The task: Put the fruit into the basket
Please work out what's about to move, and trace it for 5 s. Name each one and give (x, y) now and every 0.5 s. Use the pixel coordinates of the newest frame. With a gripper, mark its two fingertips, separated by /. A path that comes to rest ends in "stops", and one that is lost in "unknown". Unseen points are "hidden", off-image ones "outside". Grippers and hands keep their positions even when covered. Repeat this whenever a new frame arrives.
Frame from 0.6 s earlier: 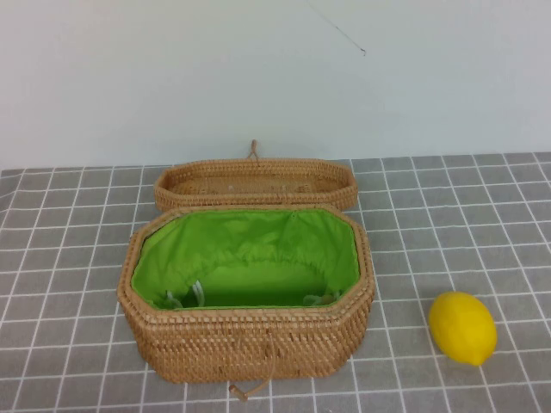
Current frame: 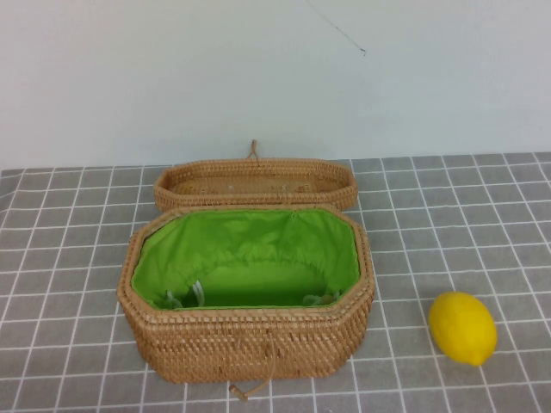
yellow lemon: (462, 328) (462, 328) (462, 328) (462, 328) (462, 328) (462, 328) (461, 328) (459, 330) (416, 281) (312, 216) (263, 264)
robot's right gripper: outside outside outside outside outside (511, 259)/(518, 257) (431, 311)/(484, 297) (427, 336)/(476, 322) (421, 231)/(458, 215) (292, 225)/(322, 197) (273, 294)/(308, 261)

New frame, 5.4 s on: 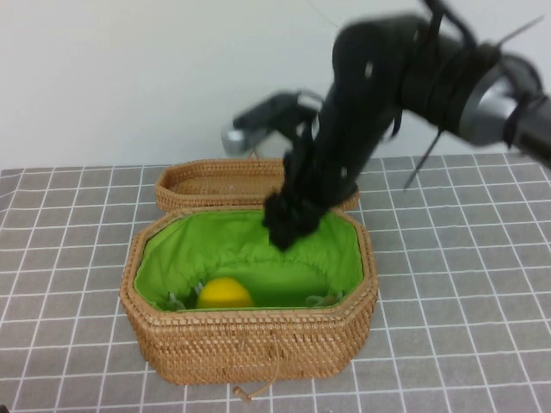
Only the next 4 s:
yellow lemon: (225, 302) (240, 301) (229, 302) stops
robot's right gripper: (278, 246)/(301, 222) (370, 18)/(371, 18) (420, 144)/(420, 143) (445, 143)/(445, 143) outside outside outside outside outside

